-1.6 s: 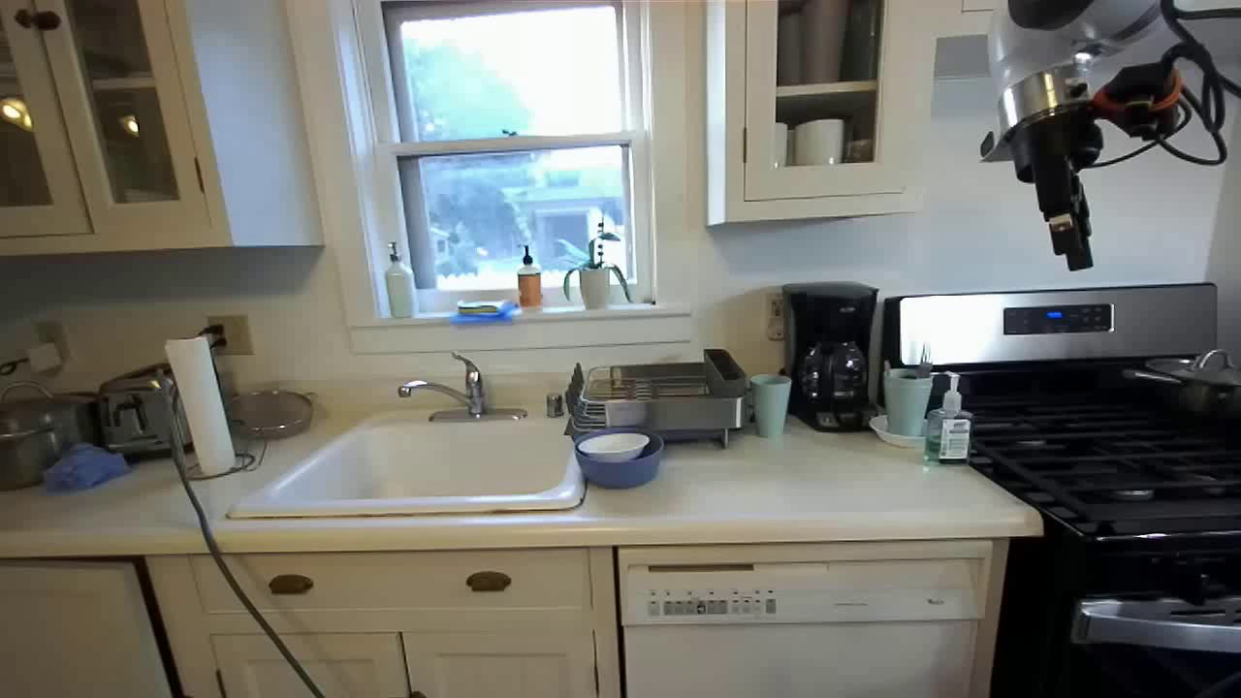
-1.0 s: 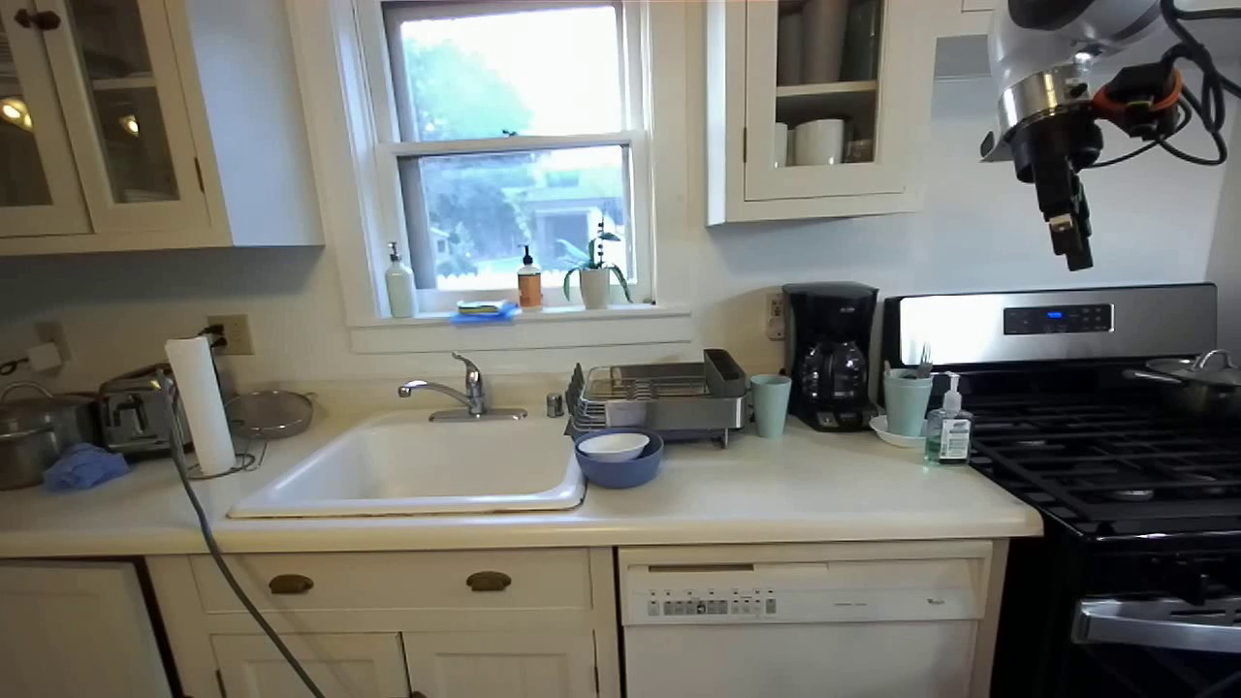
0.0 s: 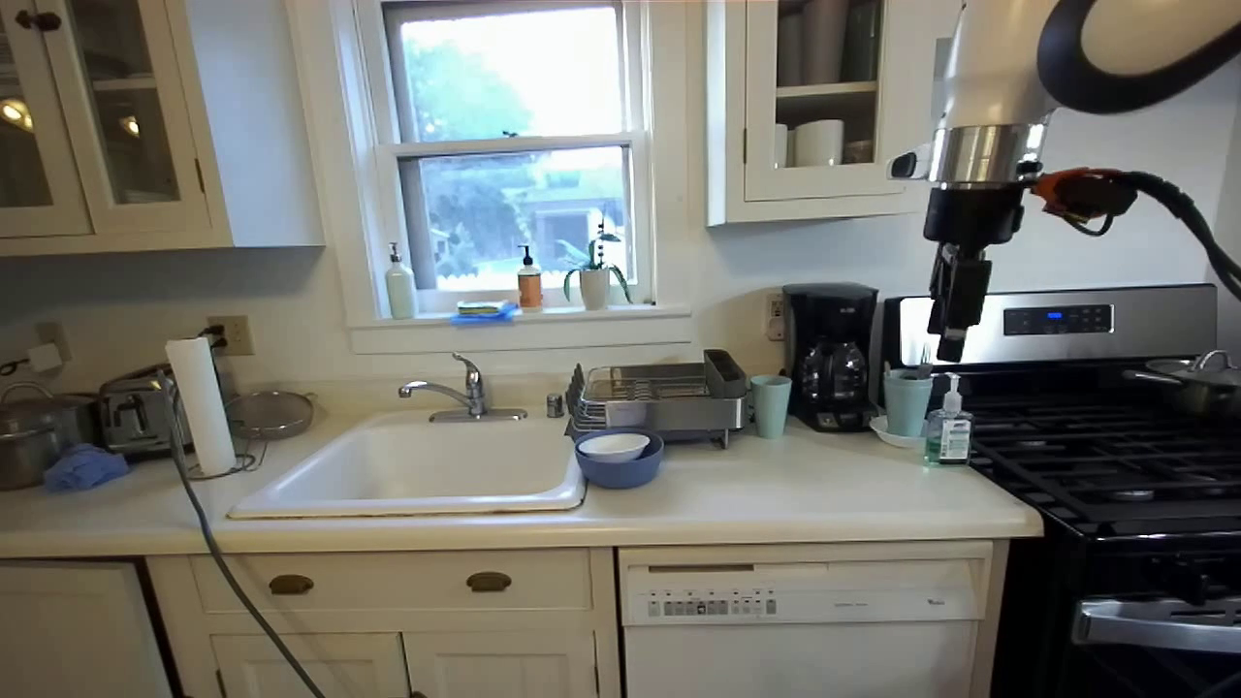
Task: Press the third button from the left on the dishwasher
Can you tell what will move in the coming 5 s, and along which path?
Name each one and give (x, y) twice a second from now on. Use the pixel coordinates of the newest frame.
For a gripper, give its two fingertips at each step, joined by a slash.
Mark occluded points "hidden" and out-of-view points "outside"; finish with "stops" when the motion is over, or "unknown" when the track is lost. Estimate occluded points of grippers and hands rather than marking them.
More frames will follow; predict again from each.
gripper: (936, 332)/(945, 356) (846, 352)/(862, 397) (763, 364)/(780, 425) (773, 411)/(792, 475) (779, 421)/(799, 485) (773, 466)/(801, 535) (736, 532)/(759, 581) (701, 587)/(705, 596) (686, 593)/(687, 596) (686, 598)/(687, 599) (686, 610)/(686, 611)

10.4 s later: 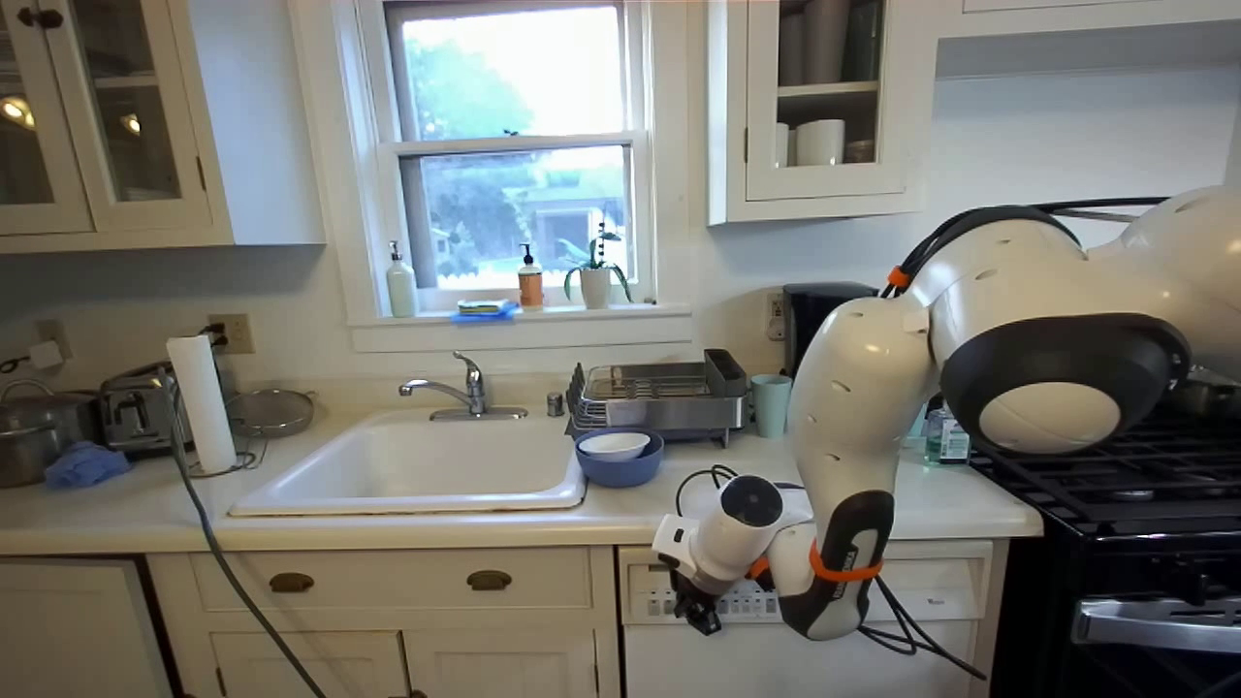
gripper: (677, 614)/(677, 615) (677, 614)/(677, 614) (676, 614)/(676, 615) (676, 614)/(676, 615) (675, 613)/(676, 614) (676, 612)/(676, 613) (676, 613)/(676, 614) (693, 615)/(693, 616) (720, 616)/(721, 617) (694, 600)/(694, 601) (737, 527)/(741, 542)

